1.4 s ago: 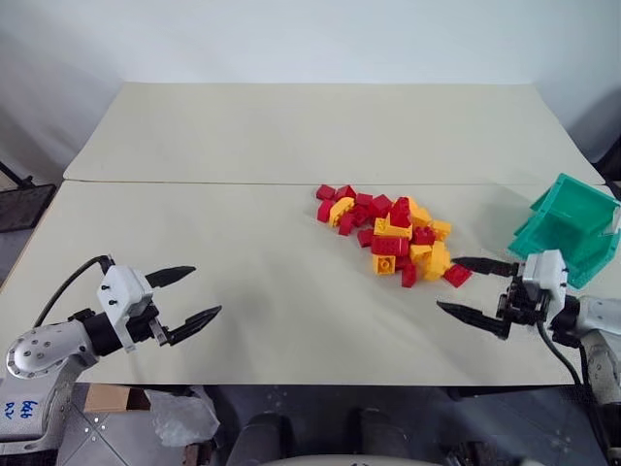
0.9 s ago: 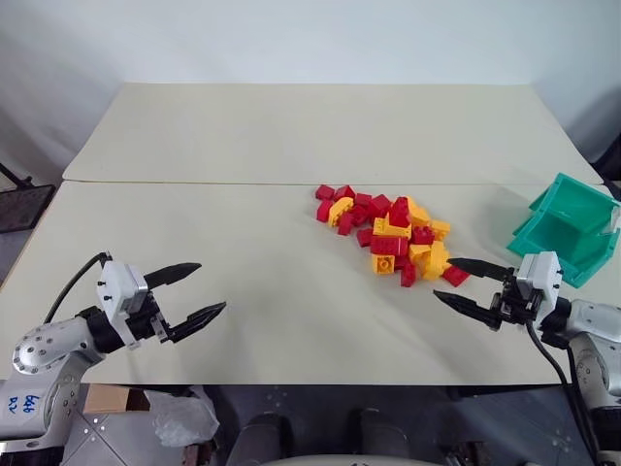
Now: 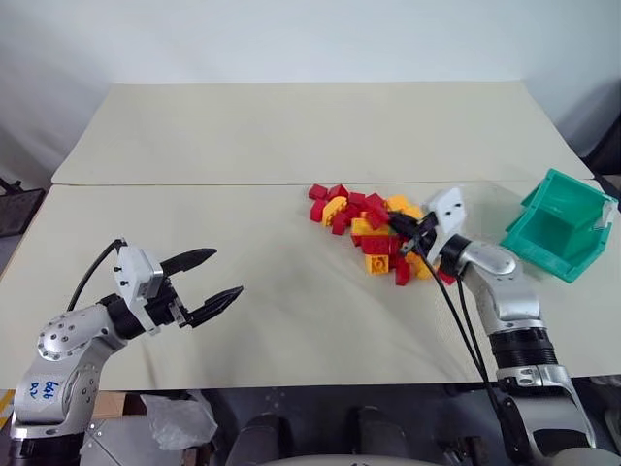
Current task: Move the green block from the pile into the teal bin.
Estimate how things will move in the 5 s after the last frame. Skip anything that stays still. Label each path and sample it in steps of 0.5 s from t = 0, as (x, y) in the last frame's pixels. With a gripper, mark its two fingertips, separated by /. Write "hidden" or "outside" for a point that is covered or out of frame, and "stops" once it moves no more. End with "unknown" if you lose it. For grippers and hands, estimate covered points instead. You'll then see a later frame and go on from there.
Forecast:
green block: hidden (382, 235) (384, 235) (391, 236) (388, 235) (389, 234) (390, 234) (387, 235) (378, 234) (369, 230) (492, 213)
stepped yellow block: (370, 226) (354, 228) (354, 228) (361, 229) (358, 228) (359, 228) (360, 228) (357, 227) (351, 225) (343, 221) (345, 221)
curved red block: (379, 245) (367, 253) (367, 254) (373, 255) (371, 255) (371, 253) (372, 252) (369, 251) (364, 251) stops
square yellow block: (377, 263) (374, 277) (374, 279) (380, 279) (377, 278) (378, 278) (379, 279) (377, 278) (373, 277) stops
small red block: (359, 237) (328, 235) (325, 235) (332, 235) (330, 234) (330, 234) (331, 234) (328, 234) (323, 234) stops
left gripper: (217, 250)/(244, 287) (216, 254)/(243, 290) (218, 252)/(245, 289) (215, 255)/(242, 291) (211, 257)/(237, 294) (214, 257)/(240, 294) (215, 255)/(243, 292) (215, 253)/(242, 290) (215, 253)/(243, 289) (219, 253)/(245, 289) (262, 242)/(285, 281)
right gripper: (386, 214)/(387, 222) (370, 227)/(372, 233) (407, 218)/(408, 223) (451, 228)/(446, 237) (489, 247)/(469, 274) (440, 229)/(425, 262) (383, 212)/(377, 241) (392, 217)/(390, 245) (387, 220)/(386, 243) (379, 218)/(376, 239) outside

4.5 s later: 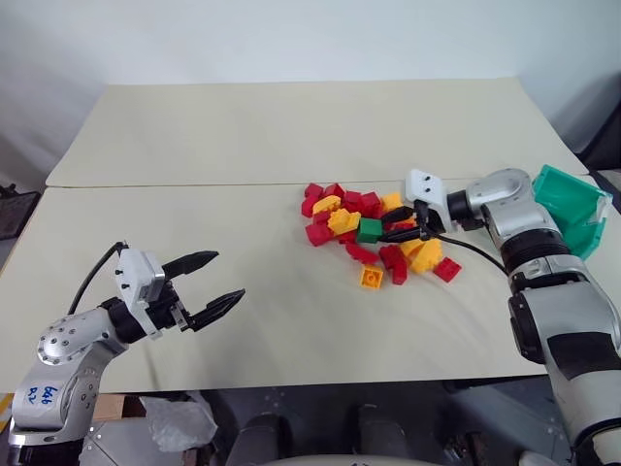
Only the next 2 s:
green block: (369, 230) (492, 213) (616, 195) (582, 207) hidden
stepped yellow block: (343, 221) (345, 221) (346, 220) (352, 221) (356, 222)
small red block: (318, 234) (320, 233) (321, 233) (326, 234) (331, 234)
left gripper: (219, 253)/(245, 289) (262, 242)/(285, 281) (305, 230)/(324, 273) (274, 236)/(295, 276) (231, 249)/(255, 283)
right gripper: (379, 218)/(376, 239) outside outside (571, 185)/(547, 210) (506, 192)/(475, 230)

